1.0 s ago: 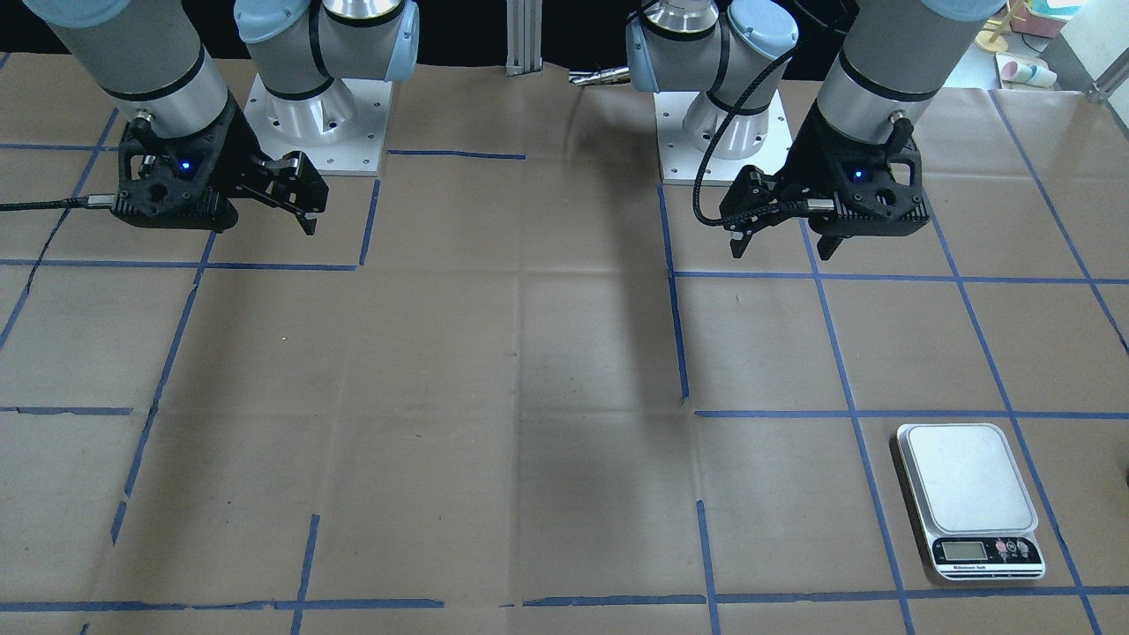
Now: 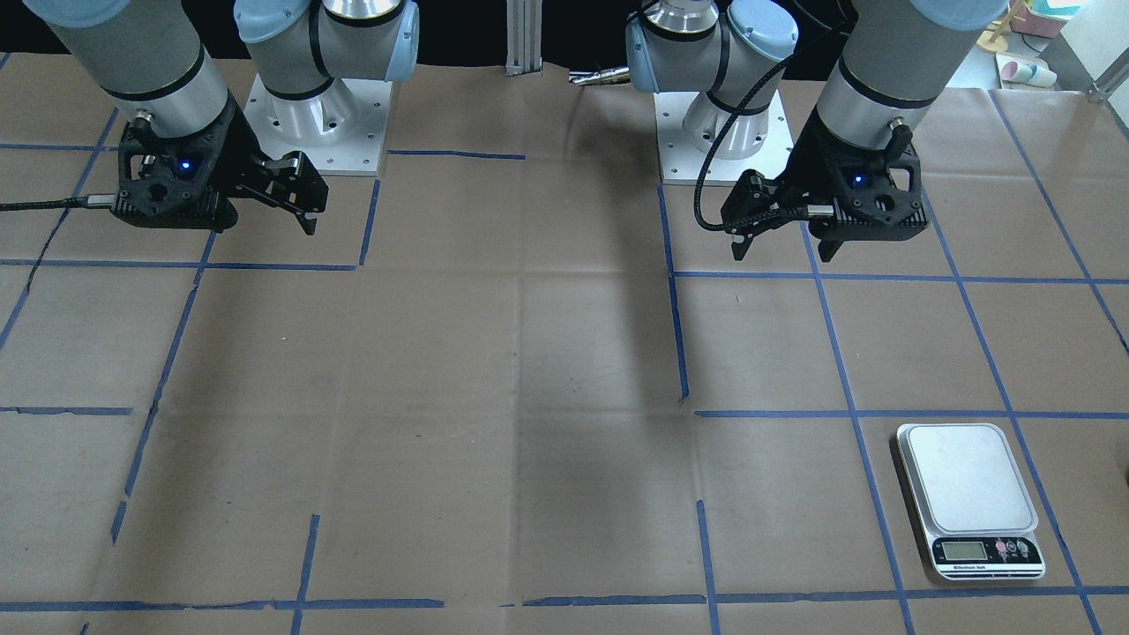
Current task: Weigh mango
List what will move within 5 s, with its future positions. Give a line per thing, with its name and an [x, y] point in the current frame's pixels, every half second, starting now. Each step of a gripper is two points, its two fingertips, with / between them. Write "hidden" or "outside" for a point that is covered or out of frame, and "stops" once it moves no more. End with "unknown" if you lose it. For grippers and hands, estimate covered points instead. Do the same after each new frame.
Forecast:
robot's left gripper: [818, 257]/[739, 255] [822, 259]/[744, 258] [831, 263]/[753, 263] [948, 295]/[880, 304] [1104, 388]/[1041, 391] outside outside outside outside outside/[1088, 479] [1036, 465]/[992, 459]

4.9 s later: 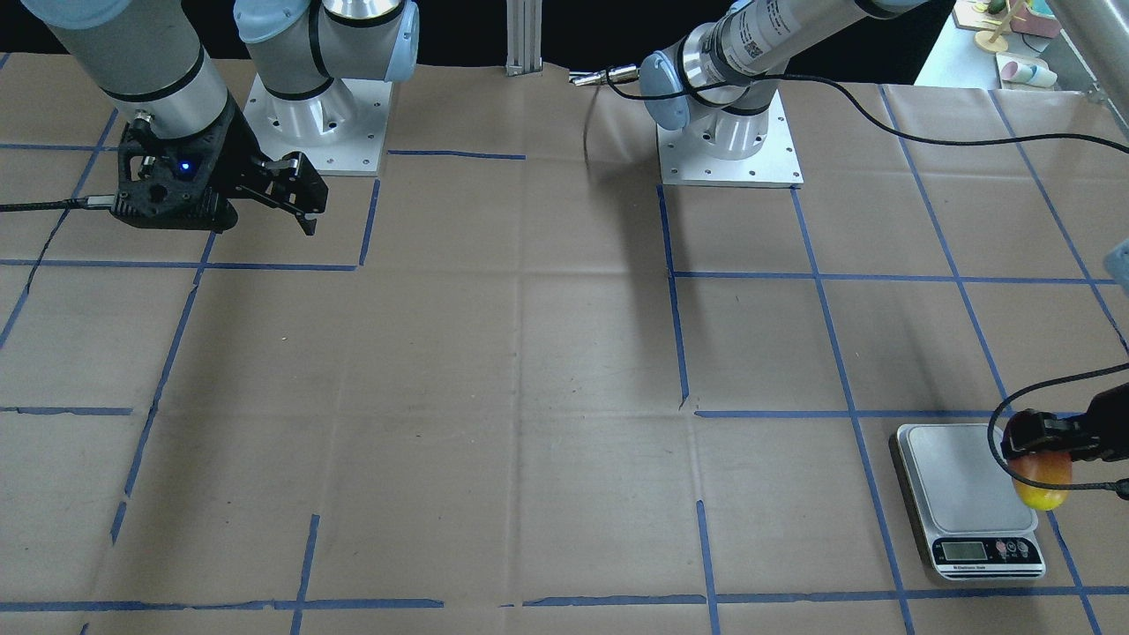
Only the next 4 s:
red and yellow mango: [1039, 466] [1007, 472] [993, 471] stops
robot's left gripper: [1043, 462]/[1000, 456] [1016, 471]/[974, 465] [1003, 473]/[960, 466] [1035, 451]/[970, 441] [1007, 386]/[928, 379] [866, 316]/[784, 315] [816, 298]/[733, 298] [819, 305]/[736, 306] [833, 306]/[749, 309]

